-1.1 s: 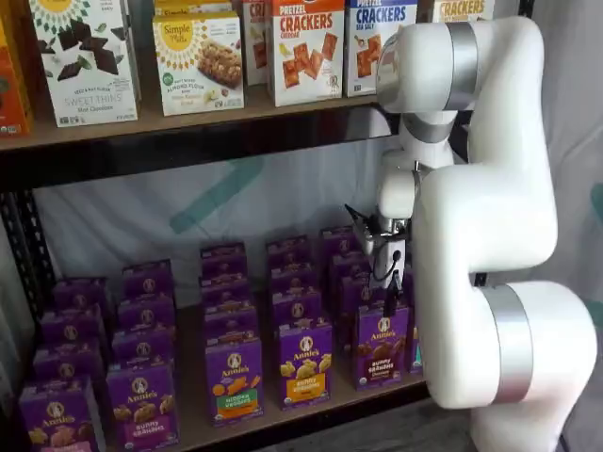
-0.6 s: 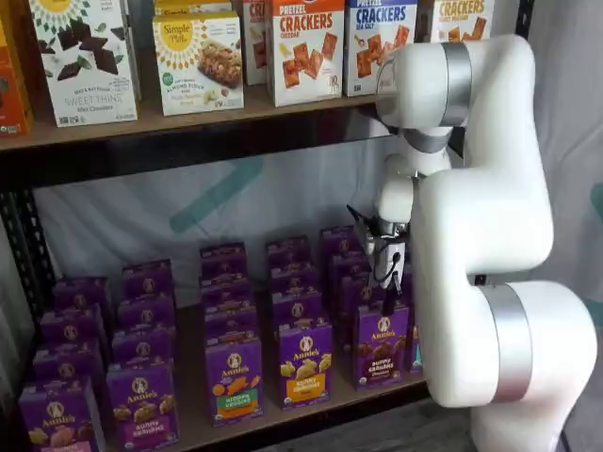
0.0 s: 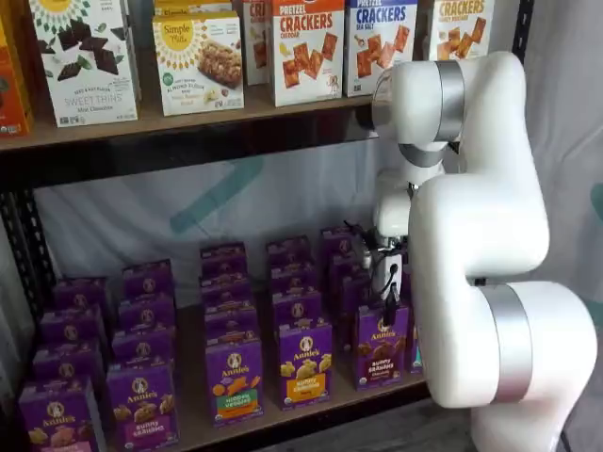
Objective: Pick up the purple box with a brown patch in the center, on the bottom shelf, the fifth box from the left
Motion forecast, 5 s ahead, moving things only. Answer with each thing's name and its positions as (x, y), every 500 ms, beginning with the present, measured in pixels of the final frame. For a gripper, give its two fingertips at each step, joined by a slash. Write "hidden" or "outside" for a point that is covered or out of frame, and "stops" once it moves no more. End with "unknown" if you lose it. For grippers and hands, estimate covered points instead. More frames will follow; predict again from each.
gripper: (389, 326)/(378, 305) (388, 335)/(377, 315) (385, 339)/(377, 321) (383, 339)/(378, 326) stops

